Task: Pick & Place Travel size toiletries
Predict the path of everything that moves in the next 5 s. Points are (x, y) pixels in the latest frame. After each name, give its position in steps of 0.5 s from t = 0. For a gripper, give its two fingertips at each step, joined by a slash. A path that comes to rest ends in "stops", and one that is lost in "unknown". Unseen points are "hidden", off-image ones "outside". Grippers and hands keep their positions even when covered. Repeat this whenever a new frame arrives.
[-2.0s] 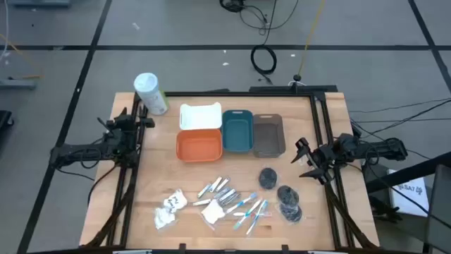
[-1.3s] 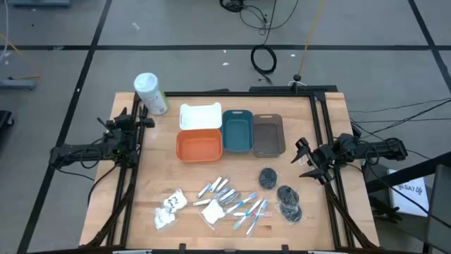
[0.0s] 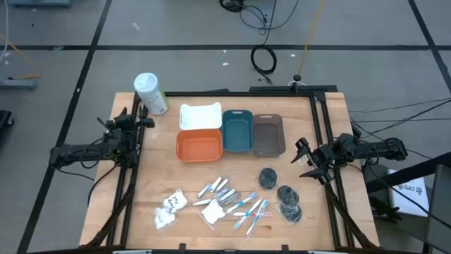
bagged black round item: (288, 195) (288, 195) (288, 195) (288, 195) (288, 195) (288, 195) (287, 196) (287, 196) (287, 197) (284, 198) (275, 194)
robot's right gripper: (297, 176)/(290, 164) (297, 176)/(290, 164) (297, 176)/(290, 164) (306, 172)/(297, 160) (313, 168)/(302, 157) (298, 165)/(291, 153) (280, 174)/(279, 163) (289, 200)/(288, 189) (287, 204)/(286, 195) (285, 200)/(285, 200) (277, 205)/(277, 205)

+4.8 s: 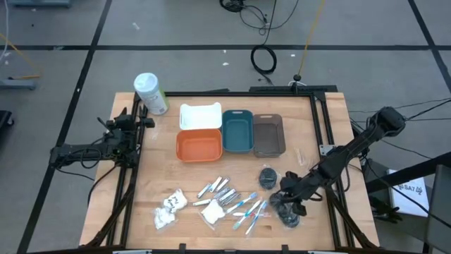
bagged black round item: (280, 202) (266, 183) (256, 161) (263, 133) (266, 136) (266, 141) stops
robot's right gripper: (281, 204)/(281, 204) (269, 196)/(269, 195) (255, 157)/(255, 157) (265, 132)/(265, 132) (267, 132)/(269, 130) (256, 151)/(256, 146) (256, 189)/(256, 179) (255, 194)/(256, 180) (263, 188)/(266, 178) (265, 190)/(266, 182) (264, 189)/(265, 187)

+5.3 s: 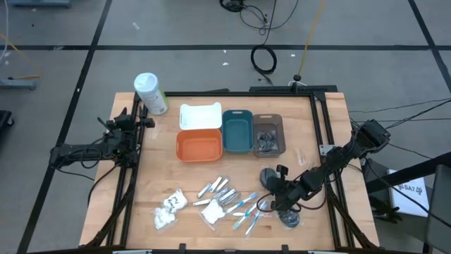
bagged black round item: (268, 179) (266, 184) (264, 190) (258, 196) (249, 202) (245, 159) (263, 135) (267, 138) stops
robot's right gripper: (264, 188)/(264, 188) (263, 188)/(263, 188) (264, 187)/(264, 187) (266, 211)/(266, 211) (261, 210)/(261, 210) (247, 157)/(247, 157) (265, 132)/(265, 132) (267, 135)/(268, 133) (262, 140)/(265, 137) (293, 213)/(288, 207) (282, 253)/(274, 238)

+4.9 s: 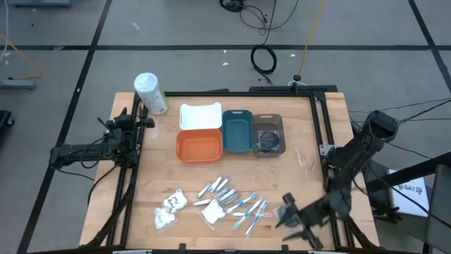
bagged black round item: (288, 216) (288, 216) (288, 216) (289, 213) hidden hidden (285, 188) (276, 181) (272, 155) (268, 134) (268, 135)
robot's right gripper: (284, 244)/(277, 231) (278, 232)/(277, 221) (286, 223)/(287, 215) (288, 197)/(289, 192) (287, 189)/(288, 187) (283, 193)/(283, 192) (277, 189)/(277, 189) (271, 181)/(271, 181) (265, 149)/(265, 149) (267, 127)/(267, 127) (266, 128)/(268, 126)

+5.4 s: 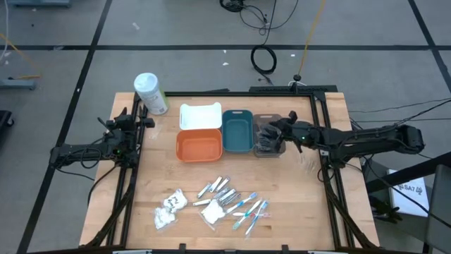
pink wrapped toothbrush: (252, 214) (252, 214) (252, 214) (252, 214) (252, 214) (251, 214) (251, 214) (250, 212) (249, 208) (248, 202) (245, 191)
teal wrapped toothbrush: (247, 214) (247, 214) (247, 214) (247, 214) (247, 214) (246, 213) (246, 213) (245, 216) (243, 222) (242, 227) (242, 227)
blue wrapped toothbrush: (256, 217) (256, 217) (256, 217) (256, 217) (256, 217) (256, 217) (255, 217) (254, 218) (253, 221) (253, 225) (252, 231)
robot's right gripper: (265, 126)/(268, 121) (275, 125)/(277, 120) (275, 165)/(271, 160) (262, 214)/(258, 200) (269, 224)/(268, 211) (265, 223)/(265, 212) (261, 215)/(261, 209) (261, 214)/(261, 211) (262, 214)/(262, 211) (260, 203)/(260, 200) (256, 195)/(256, 192)

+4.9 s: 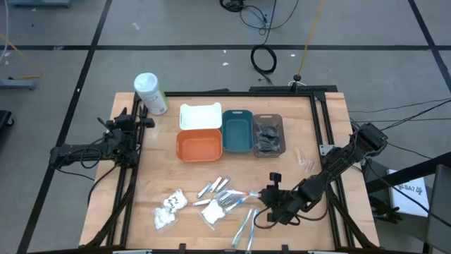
pink wrapped toothbrush: (246, 193) (236, 168) (237, 134) (238, 125) (237, 130) (236, 135) stops
robot's right gripper: (257, 197)/(257, 194) (245, 175)/(246, 173) (242, 138)/(244, 136) (244, 133)/(247, 131) (241, 135)/(245, 131) (235, 147)/(238, 139) (251, 202)/(247, 192) (251, 199)/(250, 188) (249, 202)/(247, 191) stops

